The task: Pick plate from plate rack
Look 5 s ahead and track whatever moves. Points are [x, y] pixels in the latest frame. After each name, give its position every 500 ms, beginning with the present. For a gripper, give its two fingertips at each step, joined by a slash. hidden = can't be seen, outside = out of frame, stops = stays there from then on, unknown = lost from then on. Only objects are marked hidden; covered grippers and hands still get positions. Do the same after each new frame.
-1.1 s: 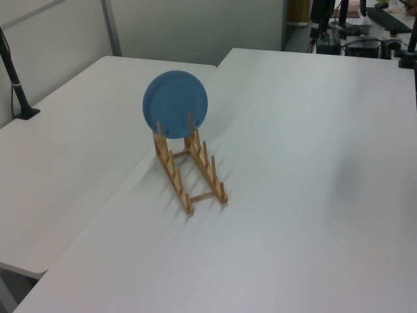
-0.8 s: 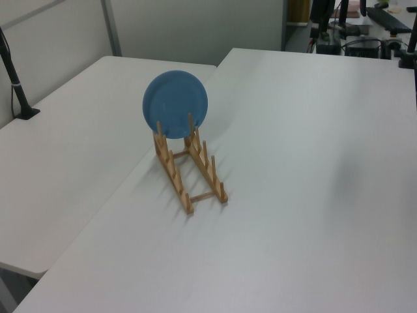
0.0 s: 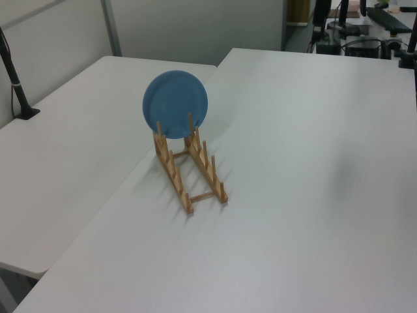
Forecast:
blue plate: [175, 104] [175, 104] [175, 104] [175, 104] [175, 104] [162, 98] [163, 70] [203, 52] [276, 72] [305, 106] [302, 130]
gripper: [315, 36]/[311, 43] [275, 29]/[268, 38] [233, 51]/[217, 59] [205, 71]/[187, 81] [194, 80]/[181, 88] [186, 83]/[185, 84] [184, 55]/[183, 55] [221, 38]/[219, 39] [294, 48]/[293, 48] [311, 88]/[310, 89] [307, 113]/[306, 114]

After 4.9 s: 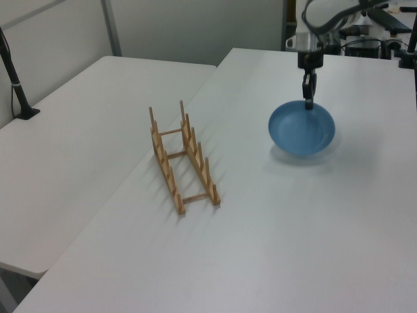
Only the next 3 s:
blue plate: [302, 128] [301, 140] stops
gripper: [307, 108]/[307, 108] [307, 118]/[305, 121] [303, 80]/[293, 86] [315, 42]/[301, 45] [323, 24]/[309, 27] [317, 19]/[309, 28] [314, 26]/[304, 37]

